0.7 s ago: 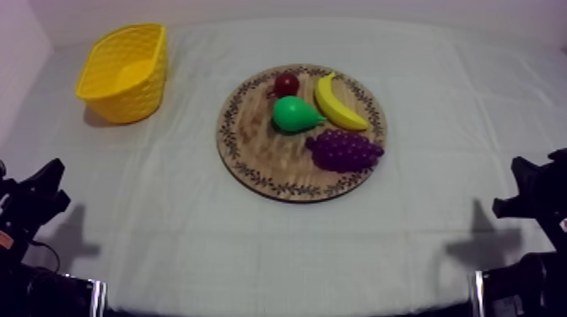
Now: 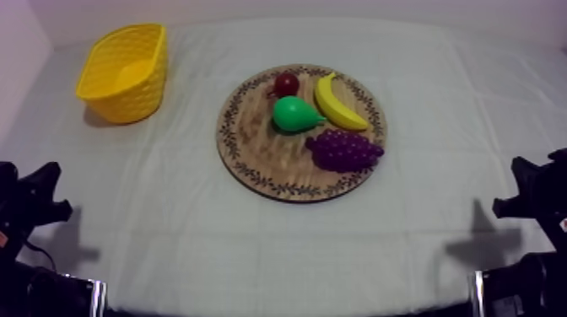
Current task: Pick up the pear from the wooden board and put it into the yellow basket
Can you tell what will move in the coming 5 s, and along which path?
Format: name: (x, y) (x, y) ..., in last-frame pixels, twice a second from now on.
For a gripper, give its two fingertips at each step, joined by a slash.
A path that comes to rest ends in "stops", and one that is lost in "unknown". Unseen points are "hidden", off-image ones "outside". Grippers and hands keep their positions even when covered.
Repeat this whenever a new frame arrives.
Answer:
robot's left gripper: (57, 168)/(57, 168) (29, 61)/(29, 61) outside (259, 60)/(259, 60) (243, 73)/(270, 117) (254, 83)/(282, 135) (269, 95)/(294, 141) (283, 107)/(302, 138) (266, 73)/(289, 102) outside/(191, 2) (117, 40)/(145, 50)

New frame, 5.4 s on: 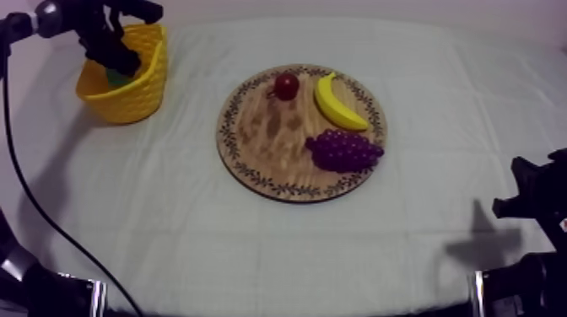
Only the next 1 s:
robot's left gripper: (111, 70)/(140, 79) (112, 62)/(121, 65) (89, 67)/(90, 67)

